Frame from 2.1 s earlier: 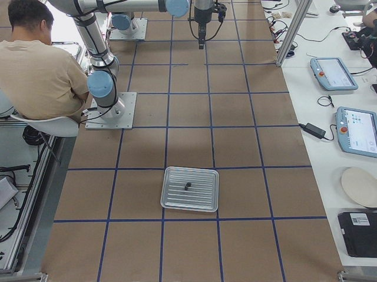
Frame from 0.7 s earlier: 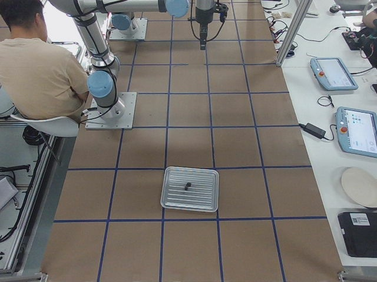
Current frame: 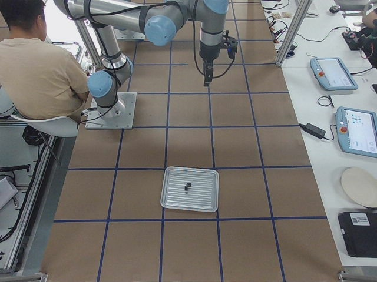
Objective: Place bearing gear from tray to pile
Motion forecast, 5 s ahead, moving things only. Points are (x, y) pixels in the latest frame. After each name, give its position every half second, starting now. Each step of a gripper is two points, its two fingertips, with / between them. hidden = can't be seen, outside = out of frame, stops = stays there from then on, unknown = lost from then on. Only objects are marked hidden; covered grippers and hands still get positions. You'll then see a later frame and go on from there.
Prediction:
small black bearing gear: (186, 189) (186, 189) (186, 189) hidden hidden hidden hidden hidden hidden hidden (200, 48)
robot's right gripper: (206, 68)/(207, 82) (193, 127)/(202, 145) (184, 177)/(199, 191) (179, 186)/(193, 198) (180, 185)/(193, 195) (180, 185)/(191, 194) (185, 189)/(187, 191) (189, 173)/(191, 175) (192, 119)/(193, 121) (197, 73)/(198, 75) (200, 48)/(200, 51)

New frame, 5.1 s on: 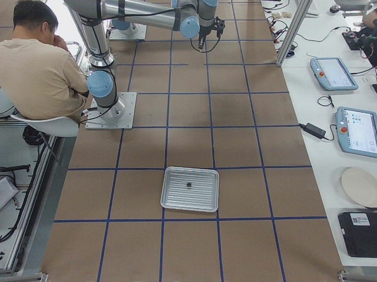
small black bearing gear: (200, 48) hidden hidden (191, 57) (191, 57) (191, 57) hidden hidden hidden hidden (194, 52)
robot's left gripper: outside outside outside outside outside (196, 22)/(197, 31) (191, 43)/(193, 52) (191, 52)/(193, 60) (190, 54)/(192, 61) (191, 54)/(192, 57) (195, 47)/(195, 50)
robot's right gripper: (201, 46)/(200, 48) (197, 49)/(197, 51) (201, 43)/(200, 52) (201, 47)/(203, 60) (194, 87)/(198, 101) (190, 147)/(197, 164) (186, 172)/(193, 188) (185, 178)/(191, 192) (186, 184)/(189, 189) (184, 185)/(186, 189) (181, 151)/(182, 156)

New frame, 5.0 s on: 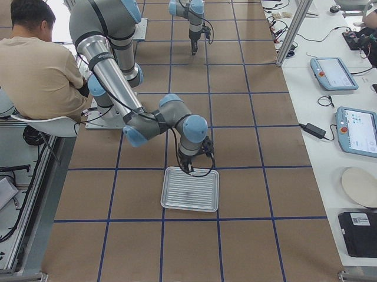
small black bearing gear: (193, 54) (199, 28) hidden hidden hidden hidden hidden hidden hidden hidden hidden
robot's left gripper: (194, 49)/(195, 52) (199, 23)/(199, 25) (197, 7)/(196, 9) (196, 8)/(196, 10) (200, 4)/(199, 9) outside/(206, 5) (208, 10)/(209, 18) (201, 36)/(202, 44) (192, 53)/(192, 62) (192, 57)/(192, 66) (192, 60)/(192, 67)
robot's right gripper: (182, 155)/(183, 160) (181, 101)/(180, 105) (190, 57)/(188, 61) (193, 44)/(191, 47) (194, 45)/(193, 48) (202, 37)/(197, 46) (222, 23)/(214, 37) (220, 25)/(216, 37) (216, 35)/(217, 47) (221, 38)/(222, 50) (214, 38)/(215, 50)

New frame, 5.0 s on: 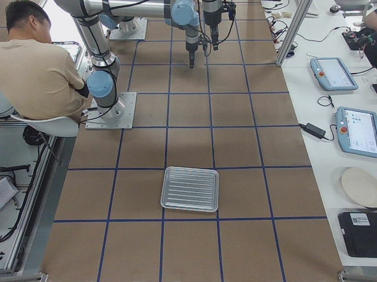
robot's left gripper: (192, 60)/(192, 67) (192, 63)/(192, 66) (196, 56)/(196, 59) (204, 28)/(204, 30) (200, 7)/(199, 8) (196, 4)/(196, 6) (196, 8)/(195, 9) (196, 9)/(195, 10) (197, 7)/(196, 10) outside/(201, 3) outside

